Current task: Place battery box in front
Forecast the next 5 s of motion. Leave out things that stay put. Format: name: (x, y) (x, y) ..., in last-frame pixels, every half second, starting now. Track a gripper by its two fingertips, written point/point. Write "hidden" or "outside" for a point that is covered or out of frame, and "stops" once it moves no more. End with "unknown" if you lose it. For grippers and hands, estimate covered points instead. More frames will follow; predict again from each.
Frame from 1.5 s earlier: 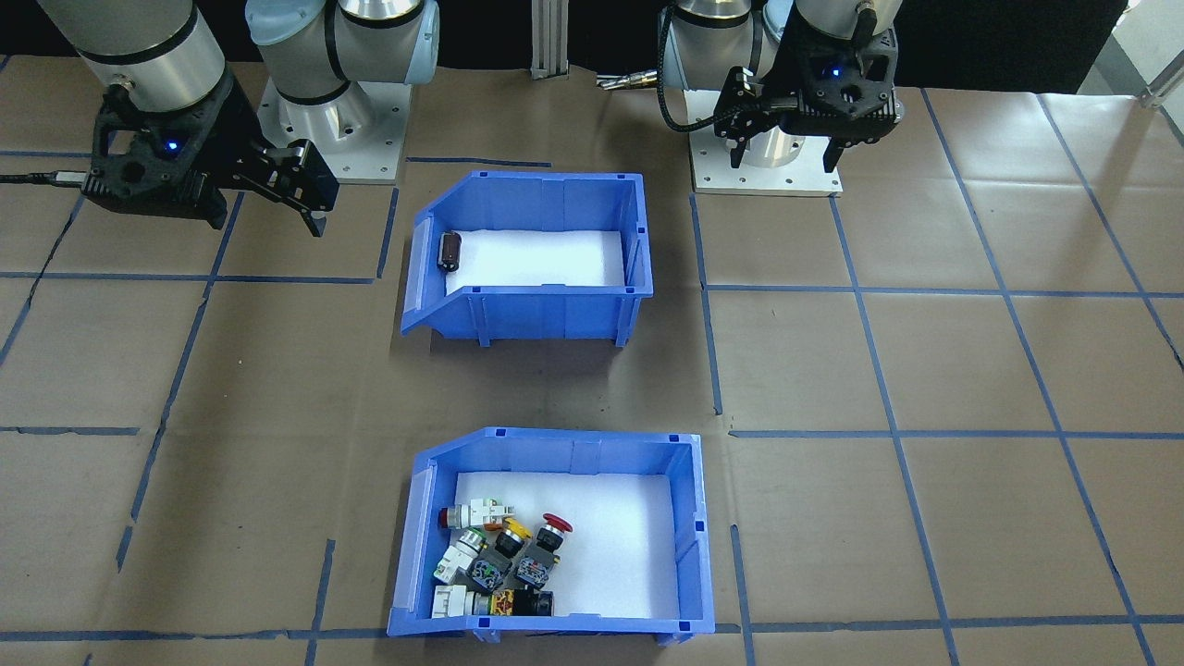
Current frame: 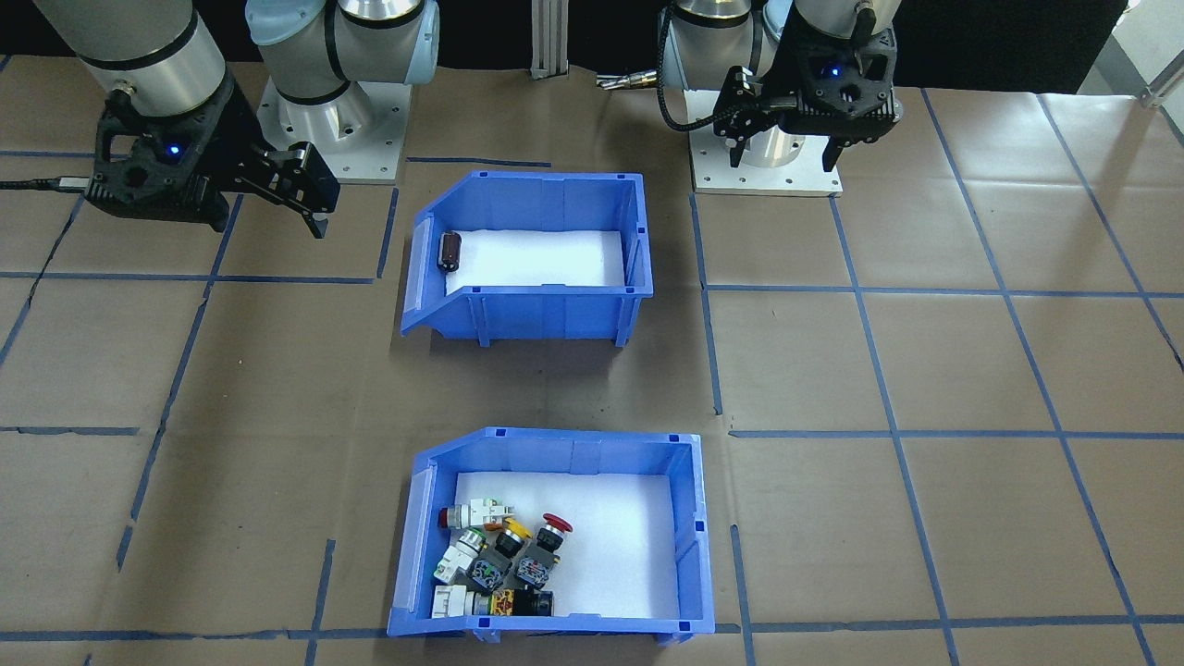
blue bin with push buttons: (553, 533) (553, 533) (553, 533) (553, 533) (553, 533) (553, 533) (553, 533) (553, 533) (547, 539) (537, 550) (518, 559)
left gripper: (320, 237)/(220, 229) (315, 248)/(211, 255) (312, 265)/(205, 286) (333, 353)/(255, 377) (372, 428)/(323, 454) (522, 422)/(501, 445) (599, 429)/(594, 453) (599, 452)/(595, 480) (594, 465)/(591, 490) (584, 469)/(583, 487) (564, 472)/(564, 483)
right gripper: (734, 166)/(829, 170) (729, 166)/(822, 167) (721, 166)/(812, 164) (694, 160)/(762, 147) (666, 156)/(711, 134) (642, 157)/(664, 138) (615, 161)/(624, 143) (585, 170)/(590, 149) (569, 178)/(572, 159) (565, 187)/(566, 173) (563, 196)/(563, 187)

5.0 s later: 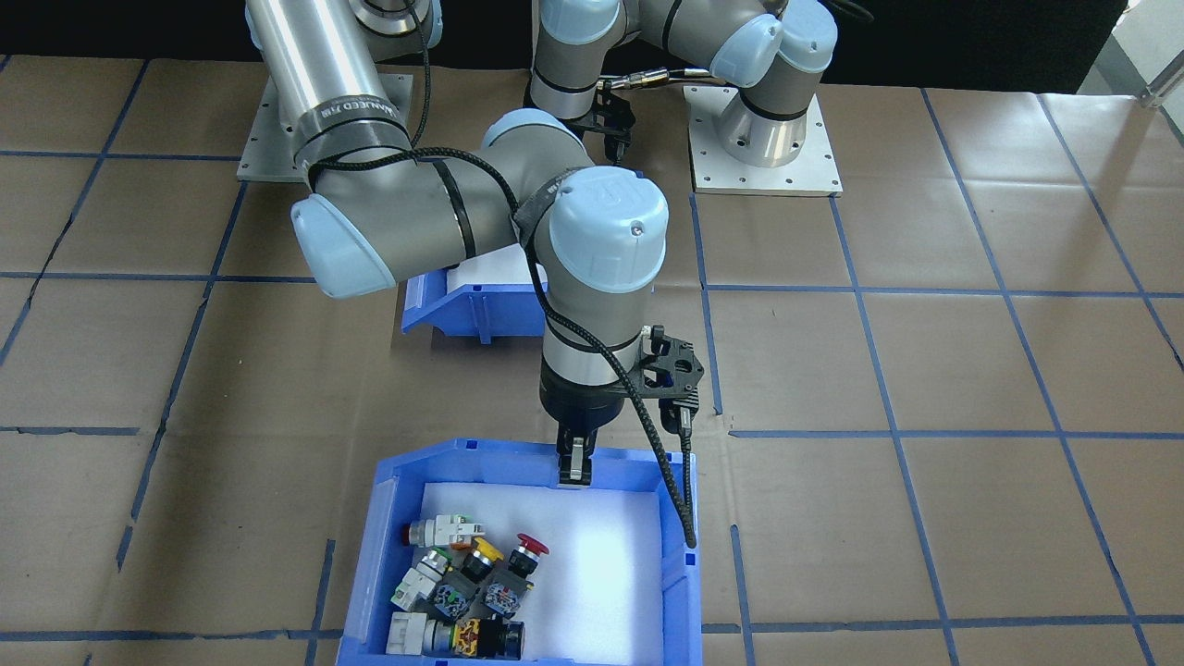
blue bin with black batteries: (529, 257) (571, 283) (612, 310) (653, 336) (609, 403) (563, 473) (525, 528) stops
blue bin with push buttons: (527, 561) (394, 540) (260, 519) (127, 498) (135, 452) (148, 404) (161, 365) (172, 353) (222, 319) (276, 288) (343, 277)
left gripper: (575, 474)/(575, 485) (408, 450)/(405, 461) (240, 426)/(234, 437) (72, 402)/(63, 413) (98, 358)/(90, 368) (131, 313)/(123, 323) (160, 276)/(152, 285) (176, 267)/(168, 276) (228, 236)/(223, 246) (284, 209)/(281, 219) (355, 200)/(353, 209)
right gripper: (561, 194)/(561, 185) (593, 222)/(594, 212) (626, 249)/(628, 239) (659, 277)/(661, 265) (620, 343)/(621, 331) (579, 411)/(579, 398) (544, 463)/(544, 448) (544, 446)/(550, 423) (617, 360)/(662, 325) (683, 280)/(762, 240) (715, 230)/(802, 215)

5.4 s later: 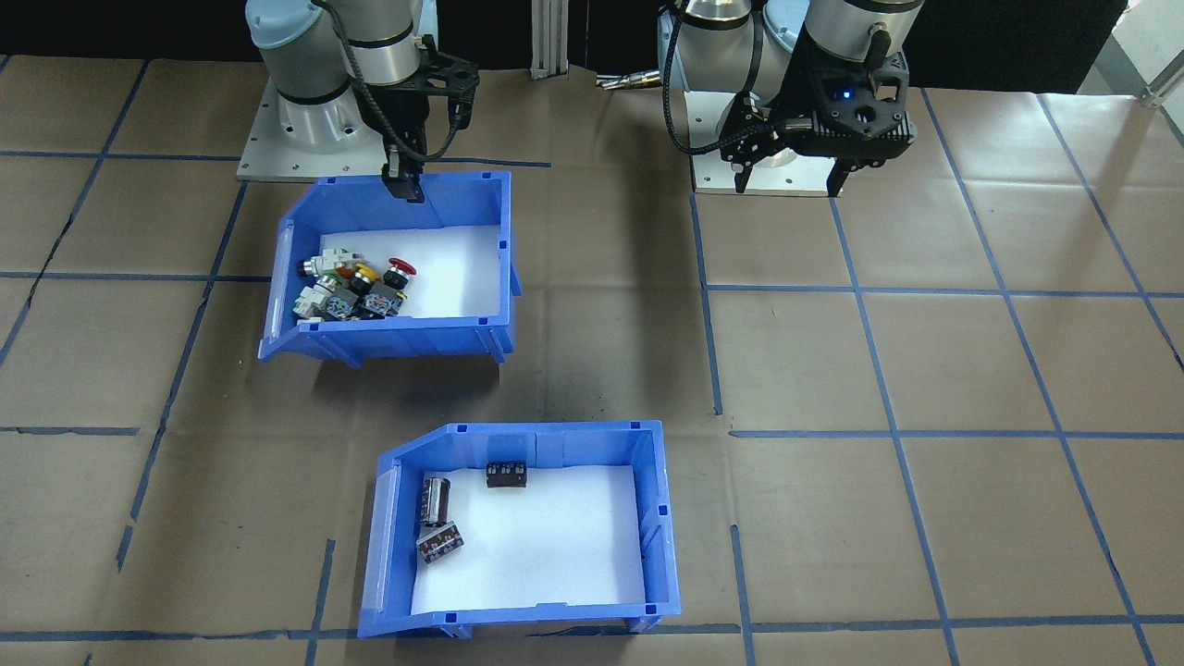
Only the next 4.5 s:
blue bin with push buttons: (394, 268) (421, 271) (449, 273) (476, 276) (480, 279) stops
left gripper: (409, 192)/(407, 202) (438, 195)/(436, 205) (466, 199)/(466, 209) (495, 202)/(495, 213) (470, 195)/(468, 212) (443, 188)/(440, 211) (382, 185)/(342, 214) (310, 182)/(222, 218) (301, 217)/(204, 234) (306, 261)/(206, 252)
right gripper: (740, 192)/(832, 196) (742, 192)/(836, 195) (745, 192)/(839, 195) (747, 192)/(842, 194) (752, 193)/(847, 195) (757, 194)/(852, 196) stops

